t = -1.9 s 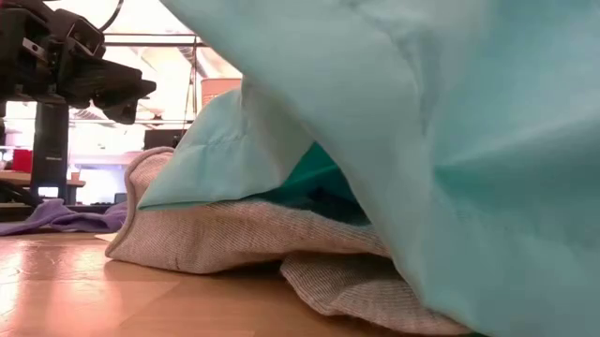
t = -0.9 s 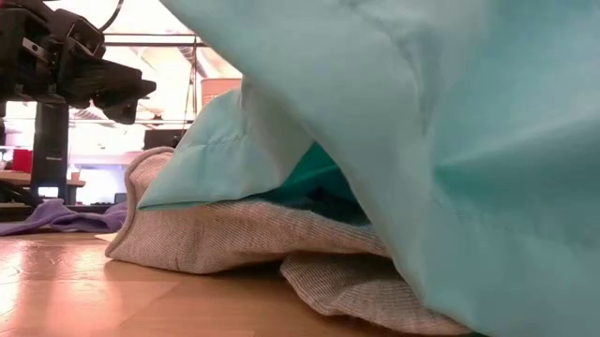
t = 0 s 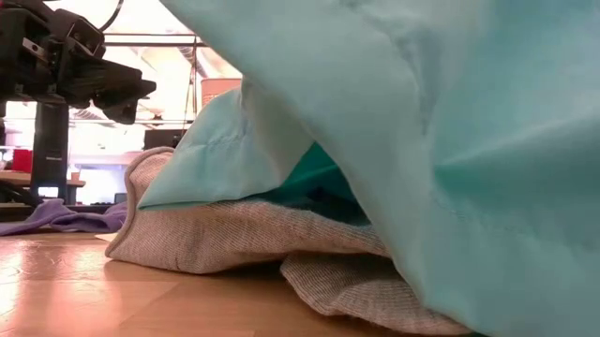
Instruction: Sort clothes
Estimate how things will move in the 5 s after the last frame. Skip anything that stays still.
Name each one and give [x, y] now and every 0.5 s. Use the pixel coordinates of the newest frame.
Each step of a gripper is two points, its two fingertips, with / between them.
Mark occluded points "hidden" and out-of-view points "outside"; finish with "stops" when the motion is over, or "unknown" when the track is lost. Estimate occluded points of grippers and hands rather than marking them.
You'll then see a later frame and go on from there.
robot's right gripper: [462, 168]/[457, 173] [462, 168]/[457, 173] [462, 168]/[457, 173] [462, 168]/[457, 173] [457, 158]/[454, 166] [442, 96]/[438, 112] [412, 10]/[405, 25] [301, 81]/[301, 87] [272, 157]/[274, 156] [282, 168]/[282, 168] [283, 15]/[284, 15]

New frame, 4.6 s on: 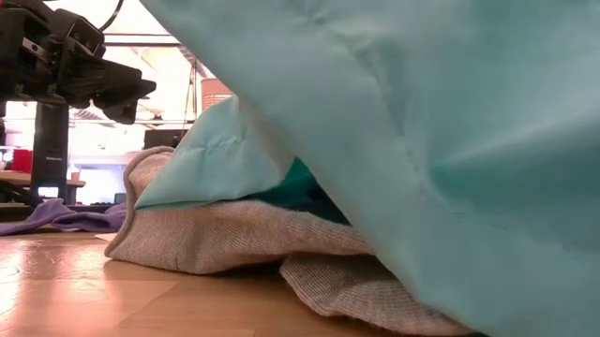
robot's left gripper: [154, 86]/[141, 76] [154, 86]/[141, 76] [154, 86]/[141, 76] [154, 86]/[141, 76] [154, 86]/[141, 76] [159, 62]/[147, 49] [147, 91]/[144, 80] [75, 167]/[73, 160] [32, 222]/[32, 223] [52, 162]/[52, 162] [89, 119]/[89, 118]
robot's right gripper: [282, 148]/[282, 148] outside outside [318, 11]/[318, 11] [331, 77]/[334, 79] [352, 64]/[357, 69] [417, 22]/[420, 28] [453, 66]/[457, 72] [431, 103]/[434, 110] [457, 130]/[461, 134] [470, 155]/[472, 162]

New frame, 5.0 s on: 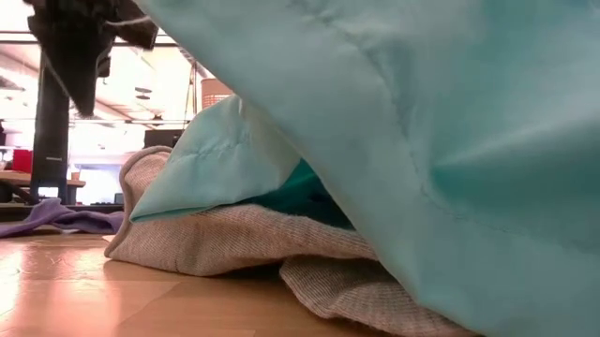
purple sock: [36, 219] [36, 219] [28, 195] hidden hidden hidden hidden hidden hidden hidden hidden
robot's left gripper: [89, 119]/[89, 118] [36, 199]/[32, 199] [15, 201]/[15, 201] [182, 28]/[182, 28] [275, 8]/[277, 7] [264, 37]/[274, 31] [223, 3]/outside [196, 82]/[203, 72] [150, 191]/[152, 186] [140, 222]/[138, 221] [180, 176]/[180, 176]
robot's right gripper: [470, 155]/[472, 162] [466, 146]/[467, 154] [464, 144]/[464, 151] [458, 150]/[457, 154] [455, 149]/[454, 152] [454, 147]/[452, 150] [454, 147]/[452, 150] [452, 142]/[450, 146] [450, 137]/[449, 142] stops

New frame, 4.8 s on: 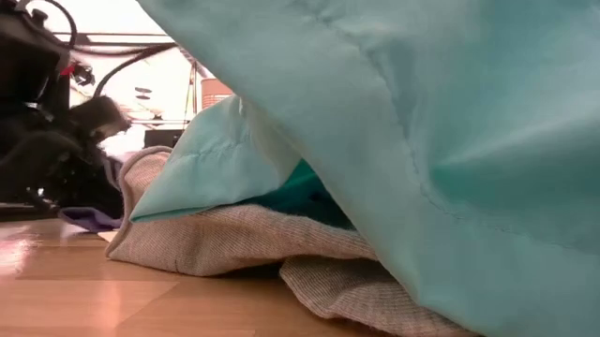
teal garment: [398, 152] [398, 152] [398, 152] [398, 152] [398, 152] [398, 151] [380, 148] [380, 123] [363, 92] [303, 47] [305, 40]
grey ribbed sock: [272, 229] [272, 229] [272, 229] [272, 229] [272, 229] [271, 230] [255, 240] [250, 242] stops
robot's left gripper: [150, 217]/[149, 217] [249, 63]/[249, 63] [297, 19]/[298, 19] [278, 72]/[284, 71] [265, 33]/[270, 27] [214, 80]/[217, 71] [204, 108]/[207, 98] [194, 131]/[196, 122] [188, 146]/[190, 137] [192, 139]/[194, 129] [193, 138]/[195, 128]
robot's right gripper: [449, 136]/[448, 141] [450, 136]/[448, 141] [449, 135]/[447, 140] [449, 135]/[447, 140] [445, 129]/[443, 136] [413, 176]/[414, 183] [352, 178]/[353, 179] outside outside outside outside

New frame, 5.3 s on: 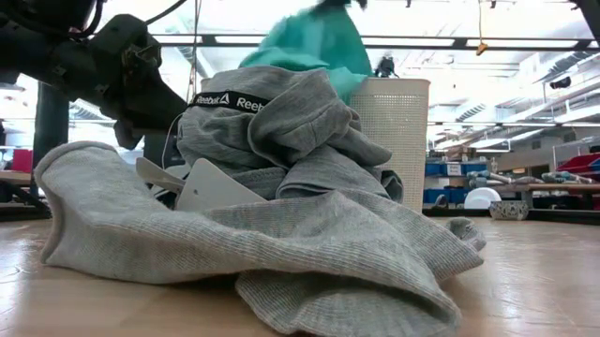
teal garment: [307, 64] [300, 75] [311, 81] [311, 77] [309, 79] [303, 75] [279, 56] hidden hidden hidden hidden
robot's left gripper: [198, 129]/[199, 118] [198, 129]/[200, 118] [198, 129]/[199, 118] [196, 132]/[198, 121] [196, 133]/[198, 122] [195, 133]/[198, 123] [195, 134]/[198, 123] [193, 138]/[195, 128] [193, 137]/[196, 127] [193, 138]/[195, 128] [185, 153]/[187, 146]
robot's right gripper: [317, 26]/[317, 26] [312, 138]/[314, 139] [323, 185]/[329, 186] [322, 92]/[331, 100] [301, 68]/[302, 77] [288, 78]/[288, 79] [281, 35]/[282, 35] [307, 122]/[308, 123] [320, 103]/[328, 112] [376, 16]/[378, 35] [425, 44]/[422, 65]

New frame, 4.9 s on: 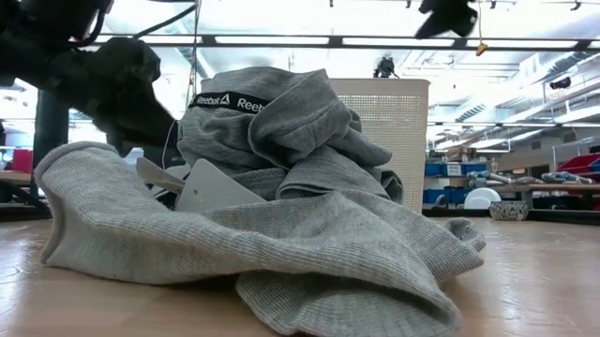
black sock: hidden hidden hidden [279, 75] [324, 34] [293, 65] [278, 71] hidden hidden hidden hidden
robot's left gripper: [188, 147]/[190, 138] [193, 189]/[195, 187] [216, 212]/[216, 211] [272, 76]/[272, 76] [303, 10]/[303, 10] [278, 57]/[283, 54] [265, 54]/[269, 48] [232, 65]/[236, 56] [195, 154]/[197, 147] [160, 226]/[157, 224] [185, 197]/[185, 197]
robot's right gripper: [422, 27]/[418, 50] [430, 119]/[430, 137] [429, 130]/[429, 152] [428, 129]/[428, 151] [429, 129]/[429, 151] [430, 131]/[430, 152] [431, 140]/[431, 160] [429, 158]/[430, 176] [425, 150]/[426, 170] stops

